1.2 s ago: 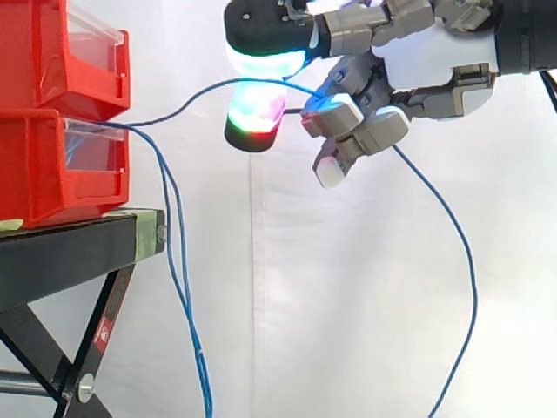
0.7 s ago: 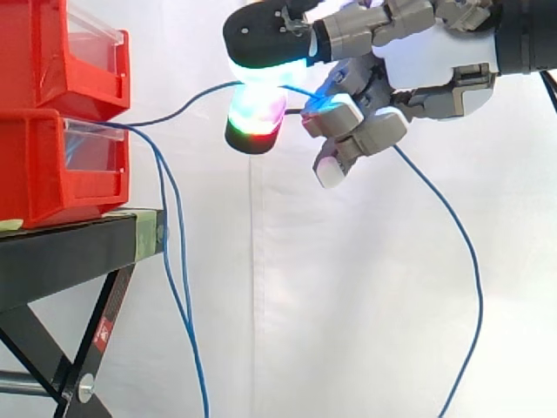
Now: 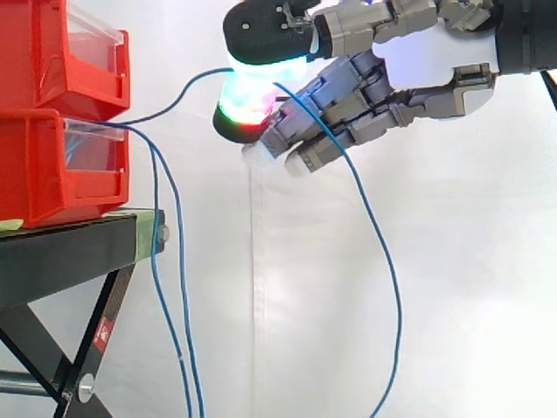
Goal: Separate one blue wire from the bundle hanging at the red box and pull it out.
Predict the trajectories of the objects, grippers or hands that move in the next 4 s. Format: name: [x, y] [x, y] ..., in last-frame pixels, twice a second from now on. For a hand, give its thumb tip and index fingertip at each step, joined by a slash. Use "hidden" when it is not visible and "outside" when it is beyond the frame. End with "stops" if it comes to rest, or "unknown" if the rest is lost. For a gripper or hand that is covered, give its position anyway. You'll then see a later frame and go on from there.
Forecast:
blue wire: [343, 152] [346, 176] [345, 186] [345, 195] [343, 206] [339, 217] stops
five-fingered robot hand: [249, 74]/[254, 85] [269, 116]/[271, 127] [286, 139]/[288, 151] [304, 163]/[305, 175] [318, 186]/[319, 199] [329, 208]/[328, 220] stops

